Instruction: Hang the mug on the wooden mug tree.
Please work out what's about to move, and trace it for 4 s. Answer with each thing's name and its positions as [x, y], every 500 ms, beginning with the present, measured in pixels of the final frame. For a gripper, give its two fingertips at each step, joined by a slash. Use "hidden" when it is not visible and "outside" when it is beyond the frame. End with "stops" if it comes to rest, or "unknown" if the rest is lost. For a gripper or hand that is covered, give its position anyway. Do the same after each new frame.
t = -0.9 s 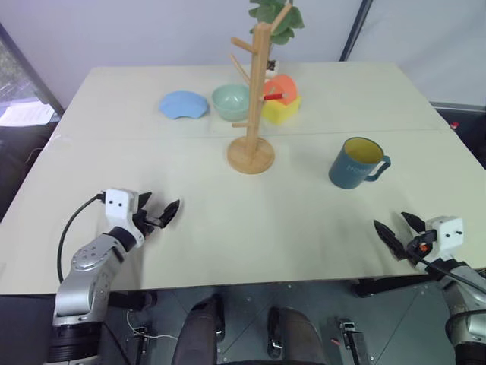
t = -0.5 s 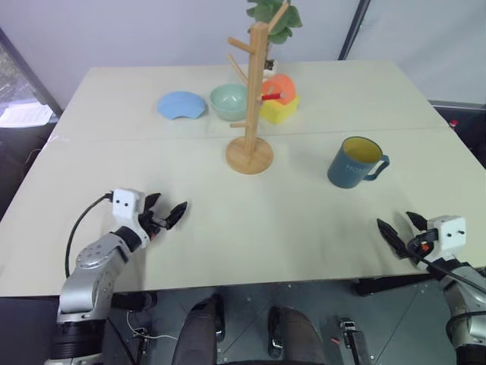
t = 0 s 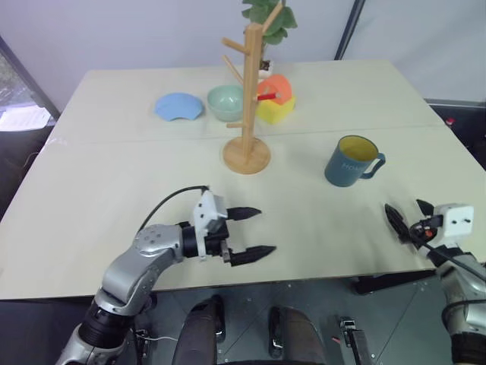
teal mug with yellow interior: [355, 162] [355, 162] [351, 160] [340, 156] [304, 150] [276, 124] [259, 114] [248, 115] [249, 123]
left gripper: [276, 247]/[262, 211] [279, 247]/[266, 211] [277, 245]/[262, 209] [271, 237]/[254, 202] [242, 211]/[223, 181] [227, 190]/[205, 163] [222, 183]/[198, 155] [222, 180]/[197, 154] [222, 178]/[198, 151]
right gripper: [385, 204]/[416, 199] [364, 174]/[394, 168] [363, 169]/[393, 163] [353, 161]/[362, 156] [320, 133]/[324, 129] [288, 99]/[291, 95] [268, 88]/[271, 83] [257, 90]/[260, 84] [260, 94]/[271, 64]

